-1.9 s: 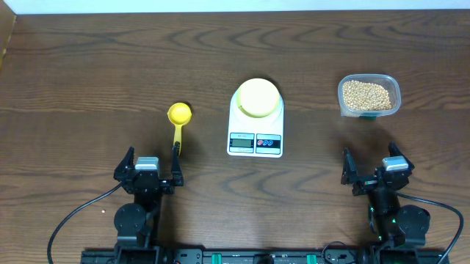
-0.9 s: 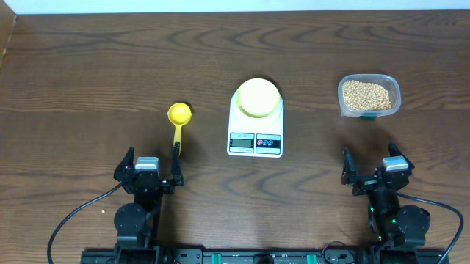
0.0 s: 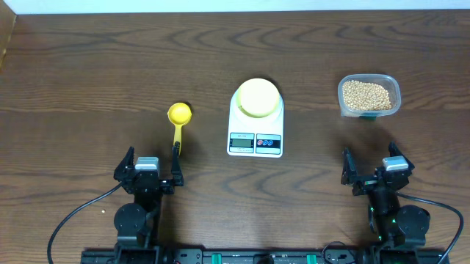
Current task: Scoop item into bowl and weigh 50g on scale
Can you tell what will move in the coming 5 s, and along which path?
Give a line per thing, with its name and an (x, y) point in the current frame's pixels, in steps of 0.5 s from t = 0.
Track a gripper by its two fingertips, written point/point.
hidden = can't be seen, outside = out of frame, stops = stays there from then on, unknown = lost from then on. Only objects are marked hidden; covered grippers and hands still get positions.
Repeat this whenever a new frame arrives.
robot's left gripper: (134, 148)/(174, 149) (134, 148)/(174, 149) (134, 148)/(174, 149) (134, 148)/(174, 149) (134, 148)/(174, 149) (134, 148)/(174, 149) (136, 148)/(175, 150) (133, 141)/(173, 141) (144, 122)/(182, 121) (165, 141)/(197, 138) (167, 138)/(198, 134)

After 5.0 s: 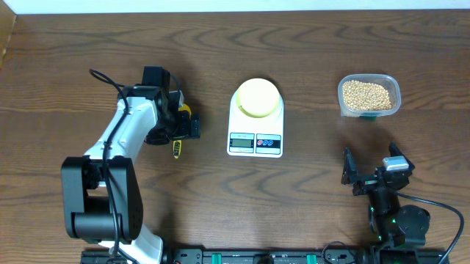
yellow measuring scoop: (178, 125) (178, 125) (178, 125) (182, 123) (182, 122) (183, 121) (183, 121) (185, 121) stops
robot's left gripper: (167, 138)/(198, 134) (168, 132)/(199, 129) (176, 132)/(193, 131) (177, 130)/(194, 128) (177, 128)/(194, 127) (175, 124)/(196, 122) (177, 136)/(195, 132) (179, 136)/(194, 132) (191, 139)/(206, 137) (181, 128)/(201, 126) (183, 134)/(195, 133)

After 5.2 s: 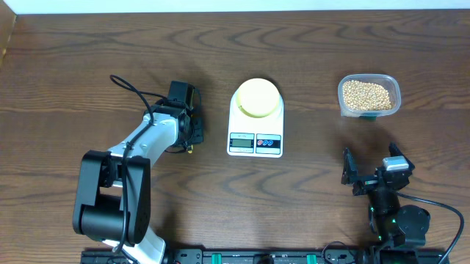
yellow measuring scoop: (187, 122) (187, 122) (184, 132) (182, 142) (181, 142) (181, 141) (181, 139) (183, 137) (184, 136) (183, 135) (182, 128)
robot's left gripper: (183, 137)/(194, 136) (184, 139)/(192, 138) (182, 153)/(189, 152) (179, 162)/(188, 160) (176, 156)/(193, 153) (179, 148)/(194, 145) (180, 147)/(193, 144) (182, 146)/(191, 144) (185, 145)/(188, 145) (185, 145)/(188, 144) (181, 115)/(184, 113)

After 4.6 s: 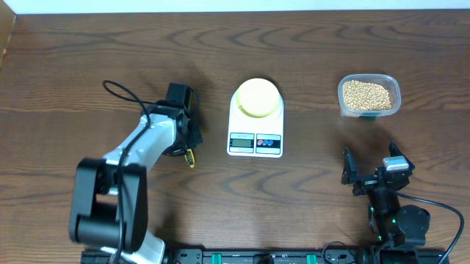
yellow measuring scoop: (183, 135) (181, 126) (180, 117) (178, 108) (177, 98) (176, 89) (173, 85) (183, 83) (192, 84) (201, 83) (205, 82)
robot's left gripper: (185, 143)/(188, 142) (180, 113)/(183, 110) (180, 115)/(183, 113) (181, 106)/(184, 103) (182, 100)/(184, 97) (185, 93)/(185, 90) (181, 85)/(181, 81) (196, 85)/(196, 82) (206, 88)/(206, 84) (211, 84)/(211, 81) (215, 86)/(215, 82)
robot's right gripper: (347, 149)/(388, 144) (347, 149)/(388, 144) (347, 149)/(388, 144) (347, 149)/(388, 144) (349, 144)/(391, 138) (350, 89)/(393, 79) (315, 60)/(337, 53) (247, 81)/(269, 73) (213, 95)/(233, 87) (214, 93)/(225, 90) (213, 93)/(220, 91)

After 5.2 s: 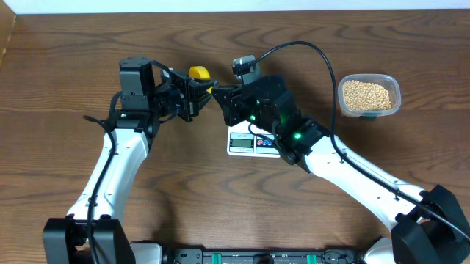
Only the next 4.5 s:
yellow measuring scoop: (206, 83) (206, 84) (206, 84) (207, 83) (219, 73) (274, 63) (368, 71) (385, 77) (384, 83) (383, 89)
robot's left gripper: (215, 86)/(215, 82) (216, 87)/(216, 83) (217, 87)/(216, 83) (217, 87)/(217, 83) (215, 94)/(216, 68) (210, 84)/(218, 65) (200, 81)/(214, 61) stops
robot's right gripper: (213, 90)/(217, 89) (213, 90)/(217, 89) (215, 92)/(216, 91) (215, 91)/(215, 91) (227, 89)/(227, 89) (277, 51)/(277, 51) (379, 67)/(379, 67) (405, 76)/(405, 76) (385, 87)/(385, 87) (381, 86)/(381, 86)

